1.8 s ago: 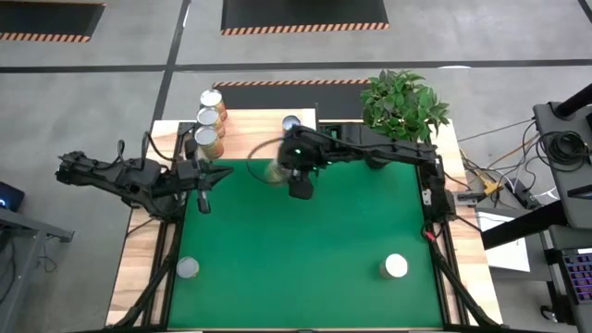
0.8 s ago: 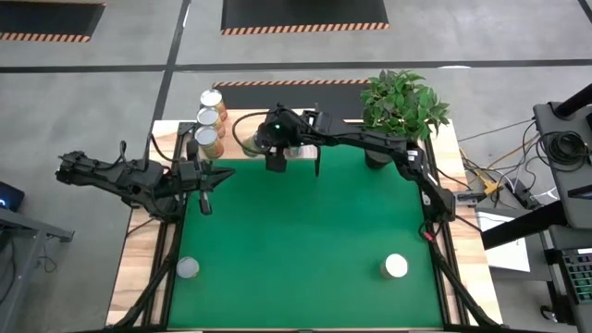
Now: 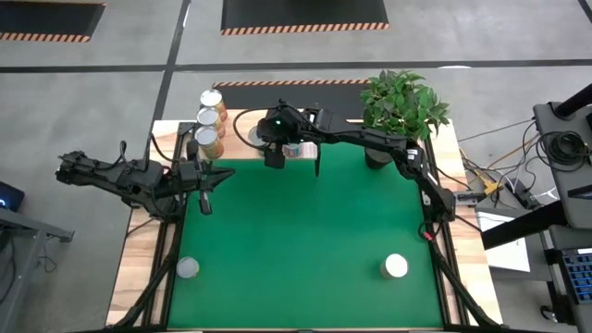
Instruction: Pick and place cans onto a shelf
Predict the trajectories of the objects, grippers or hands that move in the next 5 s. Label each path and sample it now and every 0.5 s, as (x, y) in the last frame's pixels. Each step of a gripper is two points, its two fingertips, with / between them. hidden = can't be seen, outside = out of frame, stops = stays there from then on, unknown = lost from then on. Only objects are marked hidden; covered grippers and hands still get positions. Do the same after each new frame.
robot's left gripper: (235, 170)/(235, 170) (235, 170)/(235, 170) (237, 171)/(237, 171) (249, 177)/(249, 177) (263, 171)/(263, 171) (259, 139)/(259, 139) (259, 131)/(259, 131) (254, 130)/(254, 130) (253, 128)/(253, 128) (264, 139)/(264, 139) (277, 205)/(277, 205)
robot's right gripper: (259, 147)/(263, 127) (255, 147)/(259, 125) (262, 154)/(263, 130) (289, 205)/(287, 190) (321, 203)/(322, 191) (339, 196)/(339, 194) (344, 197)/(344, 197) (344, 197)/(344, 197) (344, 197)/(344, 196) (344, 196)/(344, 196) (341, 200)/(341, 200)

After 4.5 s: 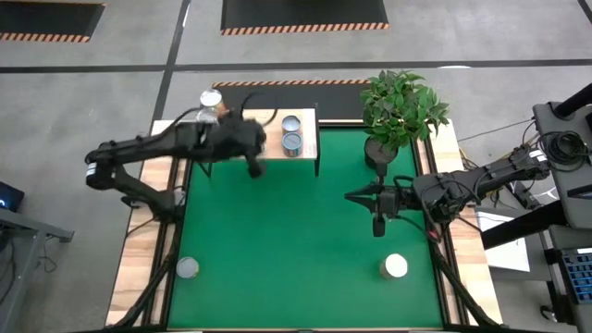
green-labeled can: (393, 266) (393, 266) (393, 266) (393, 266) (393, 266) (392, 267) (386, 267) (369, 261) (319, 230) (273, 191) (263, 158)
robot's left gripper: (264, 139)/(264, 139) (277, 205)/(277, 205) (275, 206)/(275, 206) (275, 207)/(275, 207) (277, 209)/(277, 209) (277, 209)/(277, 209) (275, 208)/(275, 208) (265, 198)/(265, 198) (242, 184)/(242, 184) (234, 180)/(234, 180) (232, 179)/(232, 179)
robot's right gripper: (344, 196)/(344, 196) (341, 200)/(341, 200) (365, 230)/(365, 230) (404, 267)/(404, 267) (399, 275)/(410, 267) (392, 284)/(408, 267) (388, 279)/(400, 264) (371, 273)/(382, 256) (324, 241)/(329, 221) (280, 200)/(280, 178) (271, 170)/(272, 149)

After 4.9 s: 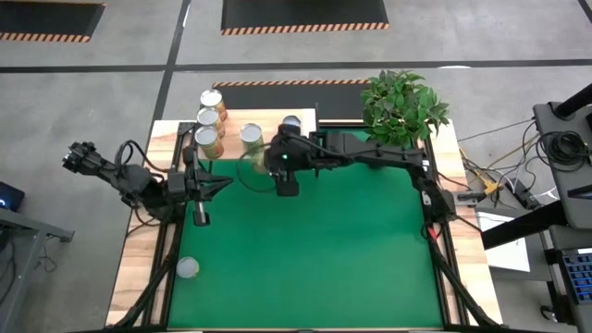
green-labeled can: (263, 160) (263, 152) (265, 146) (268, 144) (268, 143) (268, 143) (269, 143) (268, 143) (265, 142) stops
robot's left gripper: (233, 179)/(233, 179) (232, 179)/(232, 179) (232, 179)/(232, 179) (232, 179)/(232, 179) (232, 179)/(232, 179) (232, 179)/(232, 179) (233, 171)/(233, 171) (233, 168)/(233, 168) (233, 169)/(233, 169) (231, 163)/(231, 163) (238, 152)/(238, 152)
robot's right gripper: (271, 173)/(272, 152) (269, 167)/(270, 147) (269, 159)/(270, 137) (263, 153)/(265, 132) (262, 151)/(264, 130) (257, 148)/(258, 126) (274, 159)/(273, 138) (283, 143)/(283, 143) (276, 144)/(276, 144) (277, 142)/(277, 142) (283, 142)/(283, 142)

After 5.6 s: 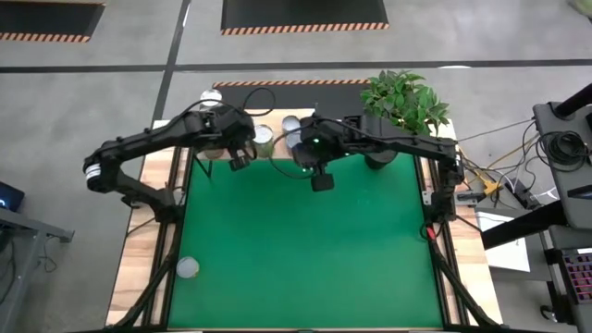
robot's left gripper: (243, 138)/(243, 138) (246, 128)/(246, 128) (253, 150)/(253, 150) (245, 161)/(245, 161) (241, 160)/(241, 160) (246, 163)/(246, 163) (250, 148)/(250, 148) (248, 126)/(248, 126) (247, 133)/(247, 133) stops
robot's right gripper: (297, 161)/(297, 161) (291, 165)/(291, 165) (279, 143)/(279, 143) (274, 140)/(274, 140) (266, 135)/(266, 135) (277, 151)/(277, 151) (307, 175)/(307, 175) (320, 174)/(320, 174) stops

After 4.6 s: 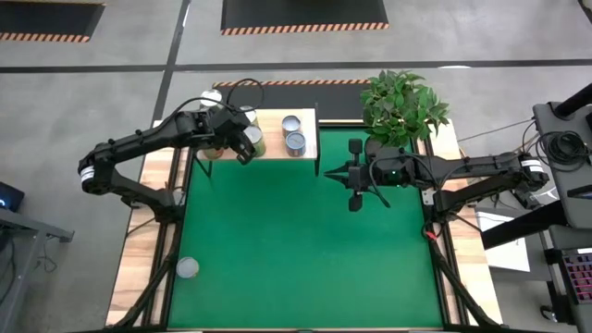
robot's left gripper: (244, 135)/(244, 135) (244, 135)/(244, 135) (250, 131)/(250, 131) (246, 136)/(246, 136) (252, 146)/(252, 146) (240, 152)/(240, 152) (246, 150)/(246, 150) (240, 132)/(240, 132) (245, 141)/(245, 141) (249, 142)/(249, 142) (255, 145)/(255, 145)

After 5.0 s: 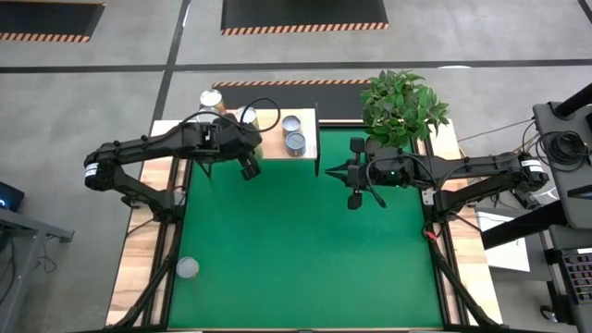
robot's left gripper: (255, 145)/(255, 145) (240, 140)/(240, 140) (241, 138)/(241, 138) (244, 139)/(244, 139) stops
robot's right gripper: (325, 171)/(325, 171) (314, 171)/(314, 171) (275, 149)/(275, 149) (257, 153)/(257, 153) (255, 151)/(255, 151) (256, 152)/(256, 152) (259, 145)/(259, 145) (261, 141)/(261, 141) (260, 145)/(260, 145) (258, 140)/(258, 140) (258, 140)/(258, 140)

